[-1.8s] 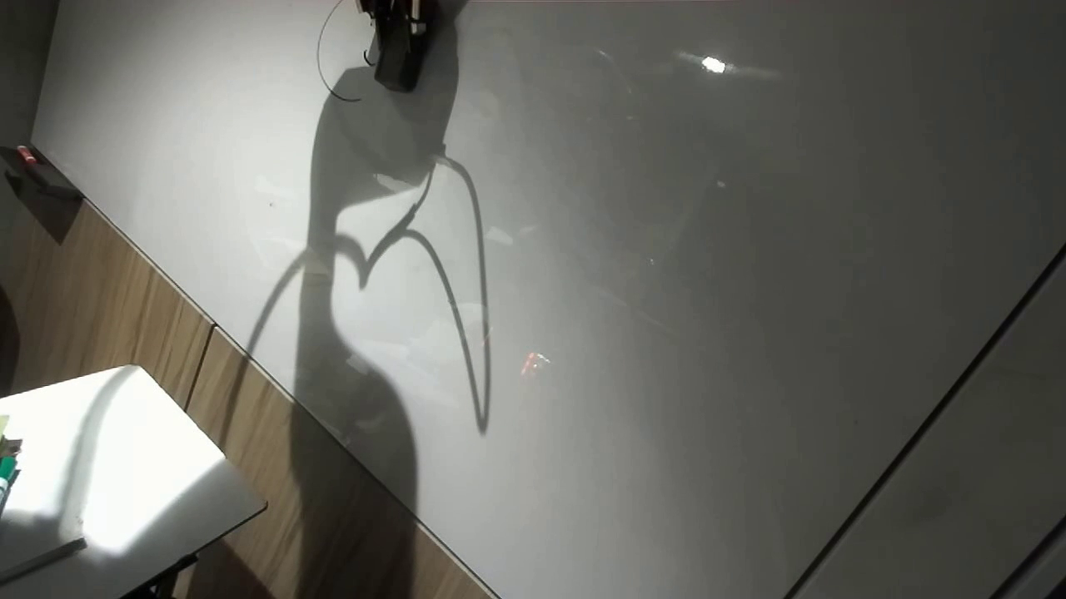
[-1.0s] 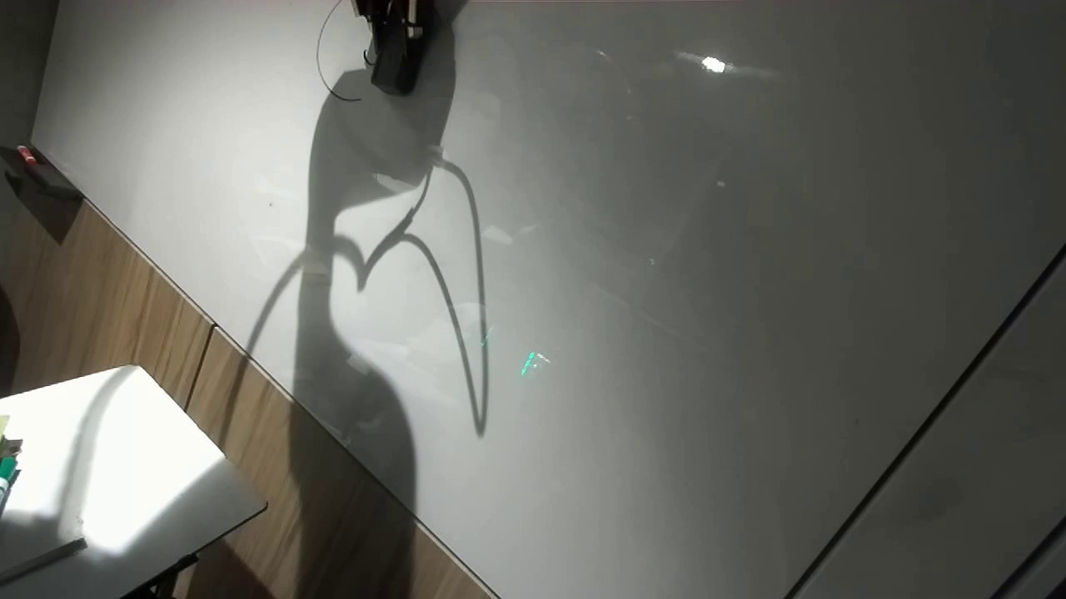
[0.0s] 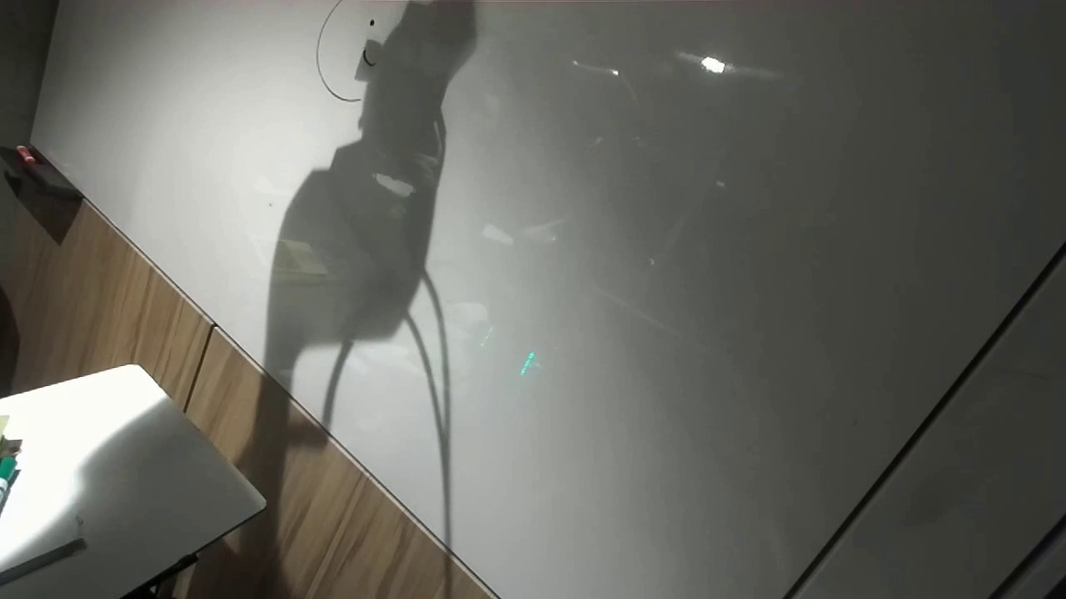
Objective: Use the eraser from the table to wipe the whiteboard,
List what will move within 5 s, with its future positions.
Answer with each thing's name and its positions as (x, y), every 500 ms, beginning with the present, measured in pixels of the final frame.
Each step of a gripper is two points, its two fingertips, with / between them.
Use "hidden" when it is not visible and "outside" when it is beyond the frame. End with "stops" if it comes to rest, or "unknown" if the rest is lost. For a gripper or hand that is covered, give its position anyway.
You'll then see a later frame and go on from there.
black whiteboard eraser: hidden (330, 15) (351, 11) (376, 7) hidden hidden hidden hidden (338, 2) (327, 7) (320, 42)
gripper: outside (342, 15)/(316, 11) (368, 21)/(343, 15) (386, 12)/(361, 6) outside outside outside outside outside (341, 8)/(317, 1) (324, 60)/(301, 53)

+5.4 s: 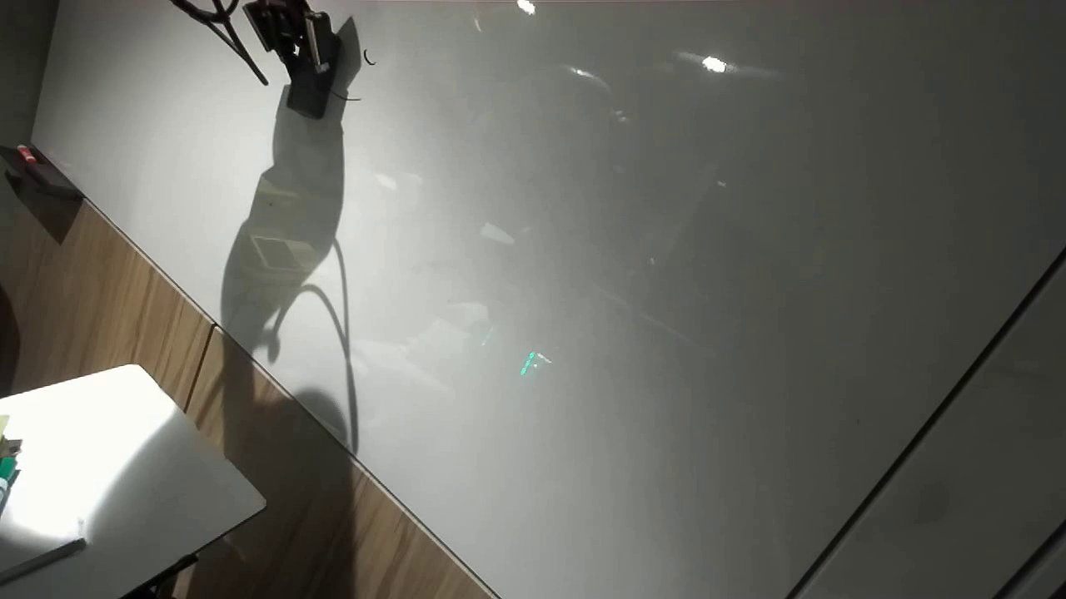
black whiteboard eraser: (315, 75) (334, 124) (350, 154) (361, 132) (371, 83) (378, 60) (356, 25) (339, 9) (331, 12) (324, 16) (336, 13)
gripper: (325, 89)/(301, 83) (343, 138)/(320, 133) (365, 176)/(342, 173) (368, 162)/(346, 159) (382, 94)/(360, 95) (388, 69)/(367, 72) (373, 42)/(352, 44) outside (310, 6)/(289, 2) (324, 26)/(303, 24) (349, 38)/(328, 39)

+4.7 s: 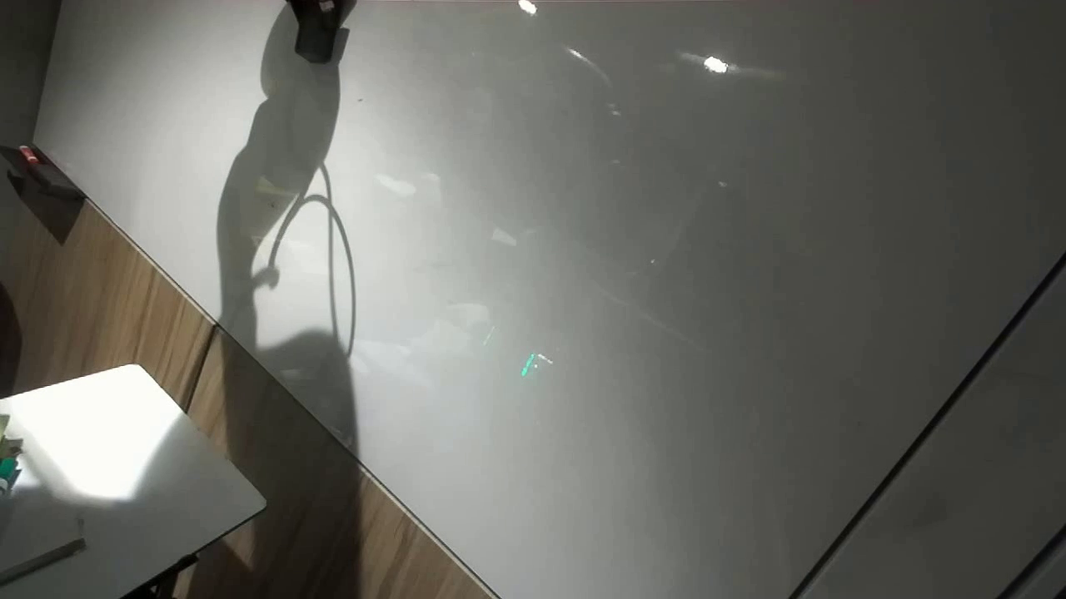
black whiteboard eraser: (322, 17) (343, 11) (356, 8) hidden hidden hidden hidden (319, 136) (173, 155) (127, 266) (131, 347)
gripper: (333, 31)/(312, 30) (354, 38)/(332, 40) outside outside outside outside (428, 109)/(408, 112) (335, 136)/(312, 126) (174, 183)/(139, 166) (142, 285)/(106, 268) (145, 377)/(112, 358)

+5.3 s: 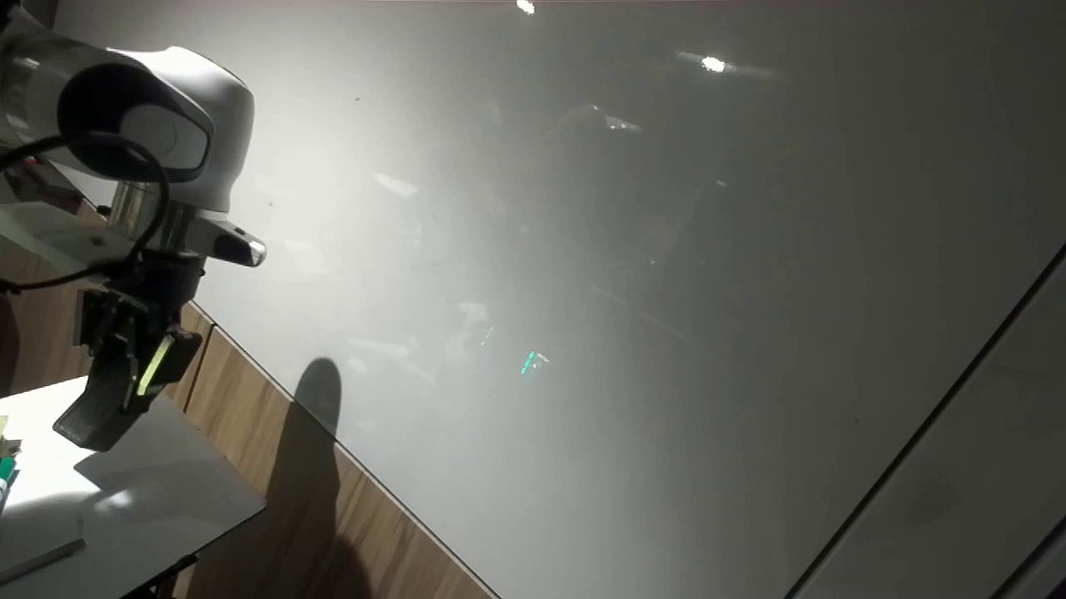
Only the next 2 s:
black whiteboard eraser: (127, 391) (114, 429) (104, 455) stops
gripper: (136, 412)/(103, 393) (122, 452)/(90, 433) (139, 451)/(94, 424) (199, 399)/(151, 366) (256, 320)/(212, 288)

